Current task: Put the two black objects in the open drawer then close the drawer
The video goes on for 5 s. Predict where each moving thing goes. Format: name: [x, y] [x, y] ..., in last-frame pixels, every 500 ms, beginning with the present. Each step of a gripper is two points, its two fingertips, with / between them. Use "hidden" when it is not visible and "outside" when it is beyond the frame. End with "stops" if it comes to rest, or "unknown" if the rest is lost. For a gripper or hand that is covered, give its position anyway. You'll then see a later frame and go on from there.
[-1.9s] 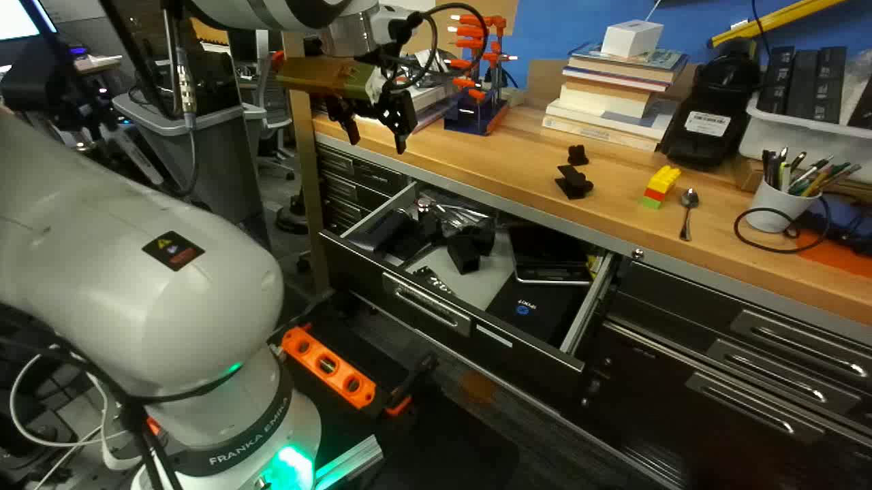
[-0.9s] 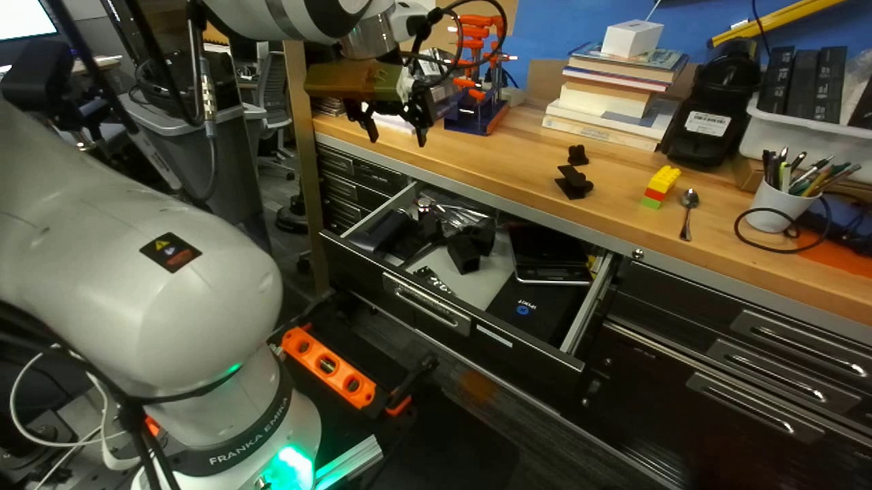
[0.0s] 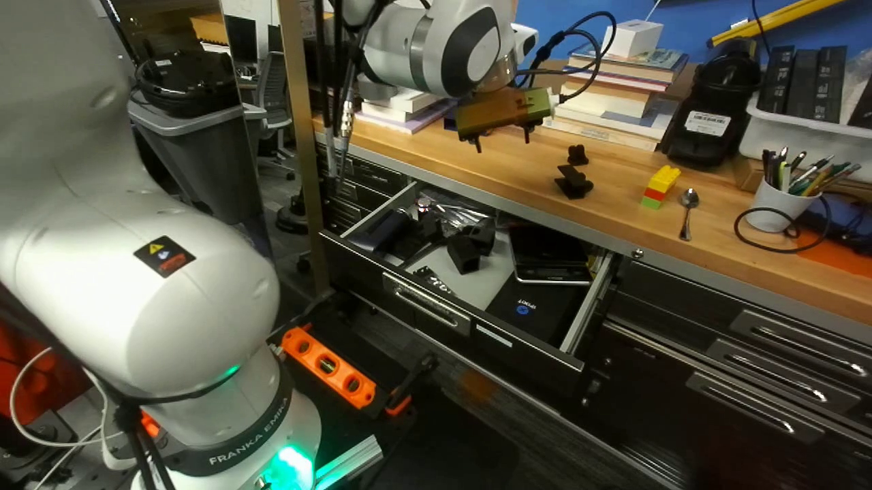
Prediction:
large black plastic bracket: [574, 181] [574, 181] [576, 182] [579, 182] [587, 183] [599, 199] [558, 234] [498, 255] [479, 259] [469, 259] [469, 267]
gripper: [524, 140]/[480, 150] [574, 138]/[530, 151] [611, 163]/[566, 175] [608, 168]/[565, 179] [594, 176]/[576, 181] [609, 194]/[591, 197] [571, 229]/[552, 230] [506, 258]/[489, 255] [474, 265]/[459, 259] [473, 259]/[459, 253] [479, 264]/[465, 258]

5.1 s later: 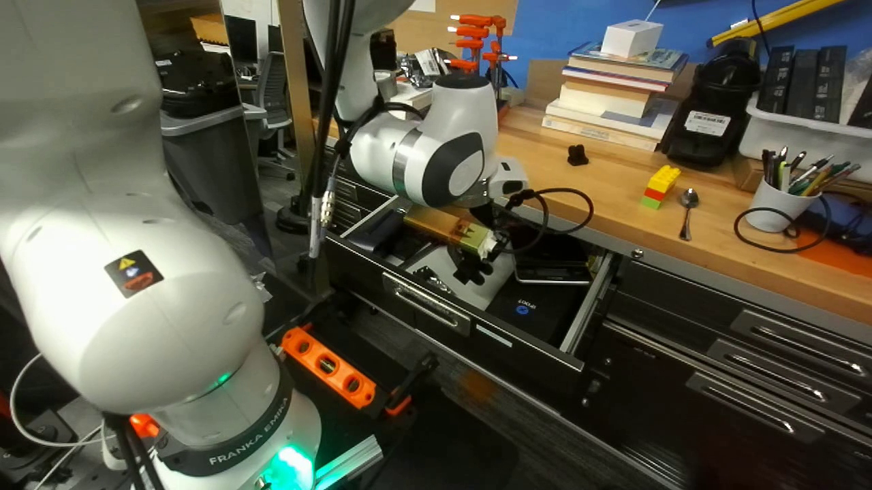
gripper: [481, 266]/[467, 260] [492, 280]/[468, 269] [508, 264]/[470, 249] [529, 185]/[487, 178] [542, 99]/[500, 97] [574, 126]/[540, 117] [570, 149]/[544, 137] [584, 158]/[562, 146] [593, 163]/[571, 152] [591, 161]/[580, 155] [592, 163]/[583, 160]

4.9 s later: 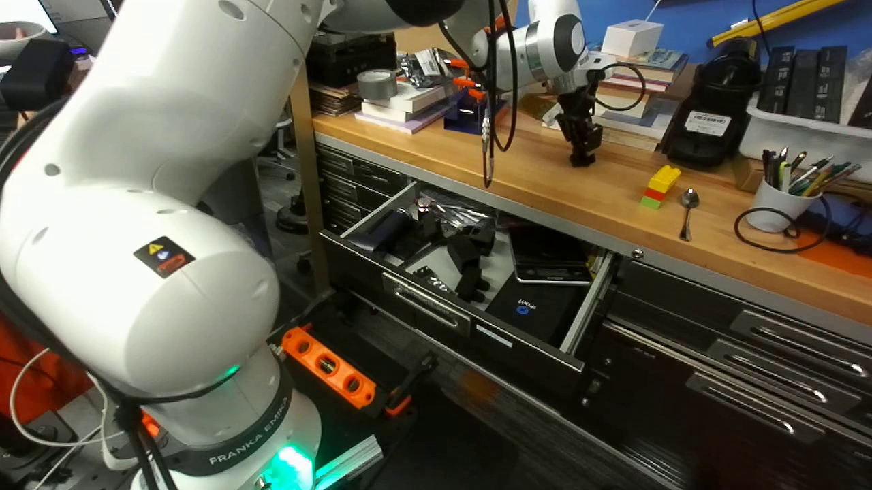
small black plastic part: [582, 157] [572, 170] [540, 189] [479, 220] [418, 250] [394, 249] [401, 248] [420, 250] [425, 259] stops
gripper: [591, 163]/[583, 159] [581, 176]/[572, 172] [549, 197]/[538, 192] [487, 236]/[476, 229] [420, 267]/[410, 259] [398, 256]/[387, 249] [408, 244]/[397, 237] [428, 254]/[418, 247] [465, 266]/[438, 249] [516, 266]/[488, 253] [509, 301]/[494, 285]

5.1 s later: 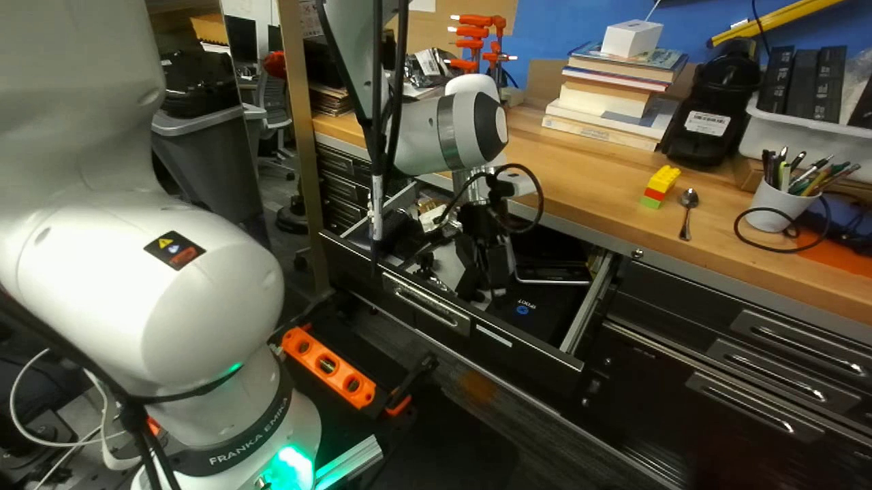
large black plastic bracket: [471, 284] [471, 284] [471, 284] [476, 279] [480, 274] [486, 267] [496, 255] [502, 248] [508, 243] stops
small black plastic part: [425, 259] [425, 259] [425, 259] [429, 254] [434, 250] [439, 244] [450, 233] [456, 226] [461, 222] stops
black drawer with metal handle: [466, 274] [466, 274] [466, 274] [470, 270] [474, 267] [479, 263] [487, 255] [492, 251] stops
gripper: [502, 306]/[489, 289] [442, 315]/[451, 293] [401, 301]/[426, 282] [391, 291]/[422, 274] [394, 275]/[420, 256] [398, 257]/[419, 236] [399, 241]/[416, 219] [406, 234]/[420, 211] [435, 216]/[439, 190] [482, 205]/[484, 183] [462, 252]/[470, 235]

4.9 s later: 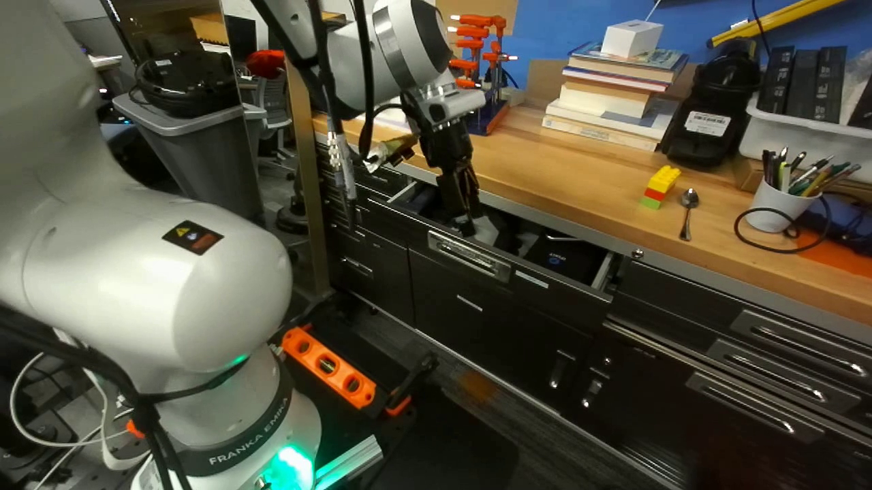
gripper: [472, 234]/[479, 217] [441, 292]/[450, 275] [423, 313]/[430, 295] [417, 295]/[425, 276] [406, 282]/[421, 263] [399, 256]/[414, 239] [400, 243]/[413, 225] [405, 245]/[417, 228] [431, 268]/[431, 253] [474, 264]/[456, 250] [530, 231]/[489, 219]

